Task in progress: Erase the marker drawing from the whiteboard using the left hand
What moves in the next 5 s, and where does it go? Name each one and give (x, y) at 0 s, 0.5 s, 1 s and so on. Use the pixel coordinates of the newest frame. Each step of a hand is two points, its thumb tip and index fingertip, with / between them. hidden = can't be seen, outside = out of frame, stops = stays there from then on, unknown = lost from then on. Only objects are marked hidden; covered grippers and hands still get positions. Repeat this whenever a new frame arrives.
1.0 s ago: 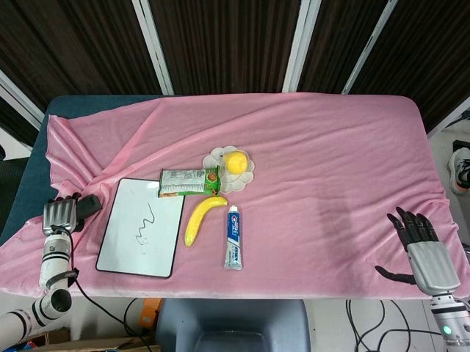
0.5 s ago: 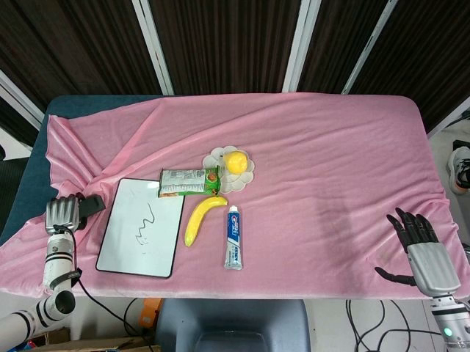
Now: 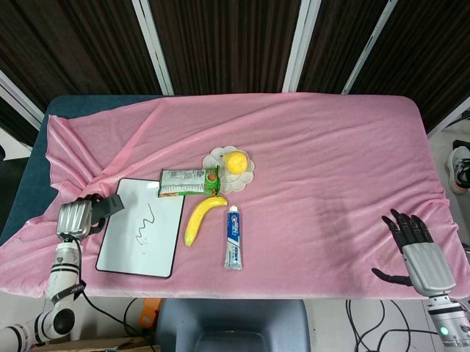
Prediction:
black whiteboard eraser: (107, 208) (129, 239) (136, 244) (137, 238) (141, 226) (142, 213) (139, 199) (131, 188) (89, 190) (87, 198) (86, 202)
left robot hand: (102, 219)/(98, 195) (122, 250)/(124, 225) (129, 255)/(132, 230) (132, 249)/(135, 224) (136, 237)/(138, 213) (137, 222)/(138, 200) (134, 209)/(134, 186) (126, 199)/(126, 175) (86, 202)/(78, 177) (87, 209)/(79, 180) (86, 221)/(79, 186)
right robot hand: (372, 269)/(382, 216) (366, 273)/(374, 219) (366, 274)/(373, 220) (367, 273)/(375, 219) (368, 273)/(375, 219) (371, 271)/(380, 218) (373, 270)/(383, 216) (373, 270)/(383, 216) (367, 273)/(374, 219) stops

